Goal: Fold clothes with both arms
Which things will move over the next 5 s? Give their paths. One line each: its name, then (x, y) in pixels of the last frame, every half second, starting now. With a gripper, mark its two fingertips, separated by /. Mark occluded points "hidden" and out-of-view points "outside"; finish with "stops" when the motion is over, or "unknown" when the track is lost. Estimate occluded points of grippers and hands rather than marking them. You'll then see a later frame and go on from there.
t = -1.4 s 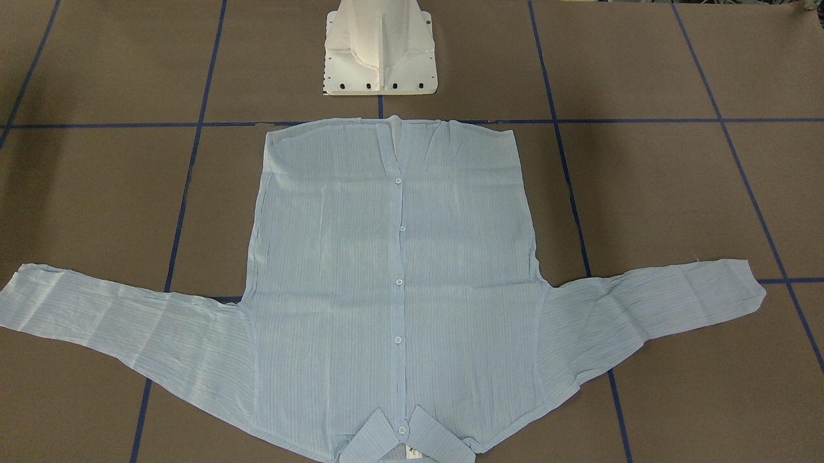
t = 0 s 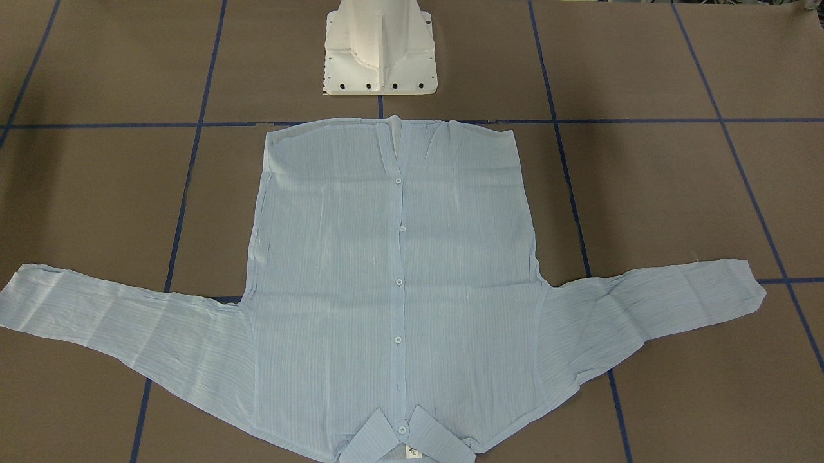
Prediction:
robot's right gripper: outside outside outside outside outside outside (6, 303)/outside (11, 308)/outside (1, 312)/outside (4, 309)/(3, 309) (69, 296)/(68, 296)

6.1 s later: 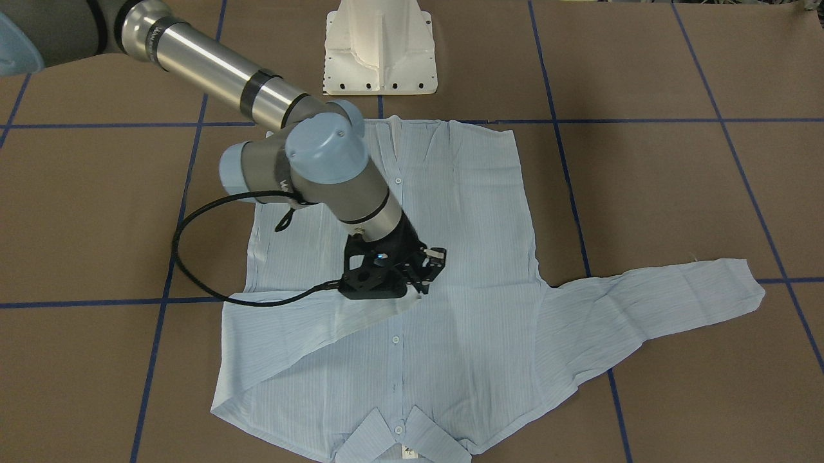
robot's left gripper: outside outside outside outside outside (781, 245)/(744, 243) (766, 257)/(728, 255) (766, 261)/(729, 259) (761, 261)/(725, 260) (753, 260)/(722, 260) (731, 264)/(728, 264)
robot's right gripper: (422, 290)/(421, 290) (485, 279)/(484, 279) (497, 276)/(479, 277) (528, 261)/(479, 261) (461, 270)/(415, 267) (374, 263)/(333, 260) (354, 261)/(314, 258) (347, 258)/(307, 255) stops

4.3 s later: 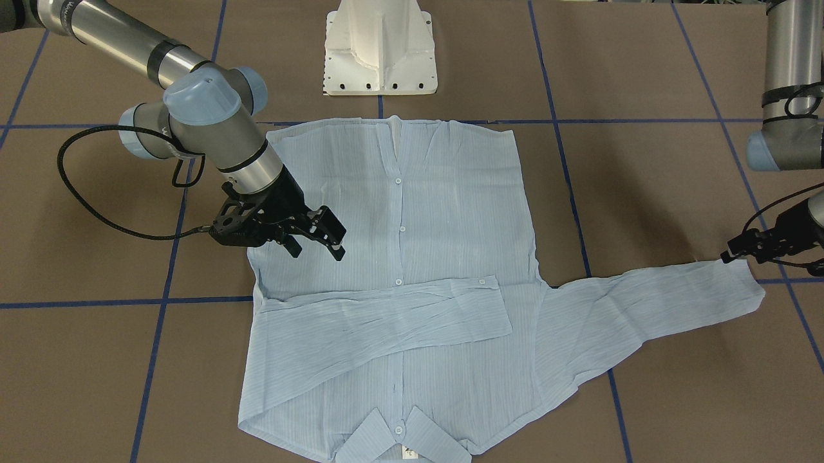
light blue button-up shirt: (421, 293) (421, 293) (417, 293) (413, 292) (406, 291) (399, 289) stops
robot's left gripper: (756, 260)/(722, 259) (740, 262)/(724, 263) (725, 269)/(724, 269) (681, 295)/(681, 295) (496, 284)/(495, 284) (353, 291)/(353, 291) (320, 283)/(315, 283) (321, 267)/(283, 269) (404, 221)/(359, 217) (480, 207)/(439, 197) (512, 205)/(471, 195)
robot's right gripper: (340, 257)/(300, 255) (341, 257)/(301, 254) (341, 256)/(302, 254) (328, 253)/(289, 251) (262, 259)/(221, 259) (210, 255)/(168, 257) (189, 259)/(147, 259) (190, 260)/(148, 259) (244, 224)/(208, 218) (297, 154)/(262, 144) (291, 140)/(258, 128)

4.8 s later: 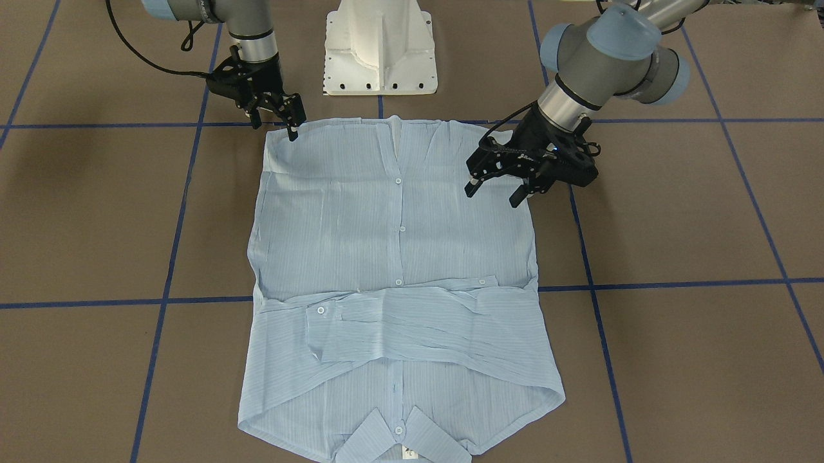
light blue button-up shirt: (397, 288) (397, 288) (397, 288) (396, 287) (395, 287) (395, 286) (395, 286) (395, 286) (395, 286) (397, 276) (398, 266)
robot's left gripper: (509, 206)/(468, 195) (514, 206)/(473, 196) (516, 207)/(475, 198) (532, 198)/(492, 188) (552, 178)/(514, 172) (527, 150)/(494, 151) (513, 138)/(484, 142) (514, 136)/(487, 141) (508, 137)/(493, 140) (509, 131)/(509, 131) (504, 100)/(504, 100)
robot's right gripper: (293, 140)/(260, 129) (289, 142)/(257, 131) (278, 143)/(267, 139) (273, 132)/(273, 132) (261, 126)/(261, 126) (263, 123)/(263, 123) (265, 123)/(265, 123) (266, 122)/(266, 122) (269, 122)/(269, 122) (271, 121)/(271, 120) (279, 100)/(279, 100)

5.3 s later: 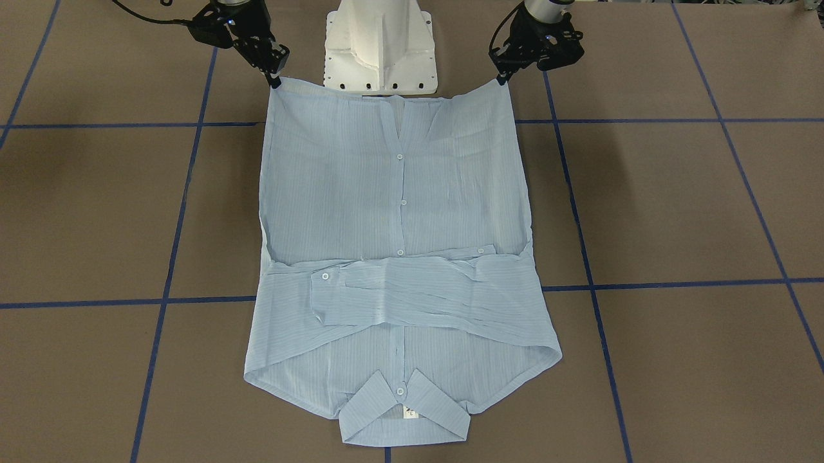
light blue button-up shirt: (399, 261) (399, 259) (399, 259) (400, 280) (402, 302) (401, 311) (401, 318) stops
robot's left gripper: (500, 84)/(500, 84) (491, 85)/(491, 85) (507, 106)/(506, 106) (543, 126)/(542, 126) (549, 197)/(549, 197) (562, 265)/(562, 265) (568, 317)/(568, 317) (568, 341)/(568, 341) (571, 349)/(569, 350) (579, 348)/(561, 353) (582, 341)/(564, 346)
robot's right gripper: (277, 88)/(277, 88) (269, 96)/(268, 96) (266, 115)/(266, 115) (256, 149)/(255, 149) (248, 211)/(248, 211) (245, 279)/(245, 279) (234, 329)/(234, 328) (234, 354)/(234, 354) (237, 357)/(237, 357) (259, 356)/(249, 341) (263, 290)/(246, 273)

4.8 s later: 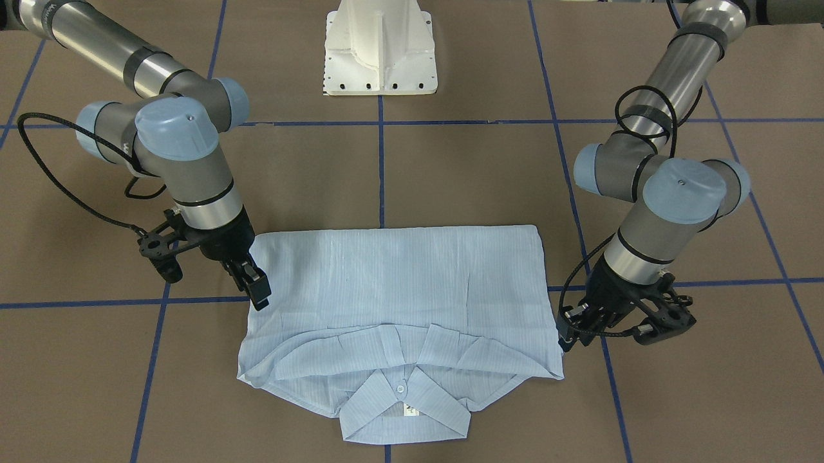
light blue button-up shirt: (400, 323) (400, 323) (400, 323) (400, 323) (400, 323) (400, 323) (400, 323) (400, 323) (400, 323) (375, 290) (340, 243)
robot's left gripper: (581, 343)/(562, 348) (584, 339)/(566, 344) (590, 344)/(571, 348) (589, 344)/(571, 349) (589, 344)/(570, 349) (588, 343)/(569, 348) (588, 343)/(568, 348) (587, 343)/(568, 348) (587, 342)/(568, 348) (584, 342)/(564, 347) (548, 315)/(528, 318)
robot's right gripper: (264, 309)/(248, 291) (261, 274)/(244, 258) (262, 268)/(246, 253) (257, 256)/(253, 253) (252, 244)/(252, 244) (254, 241)/(254, 240) (265, 246)/(249, 233) (265, 247)/(249, 234) (259, 241)/(259, 241) (254, 220)/(254, 220) (243, 128)/(243, 128)

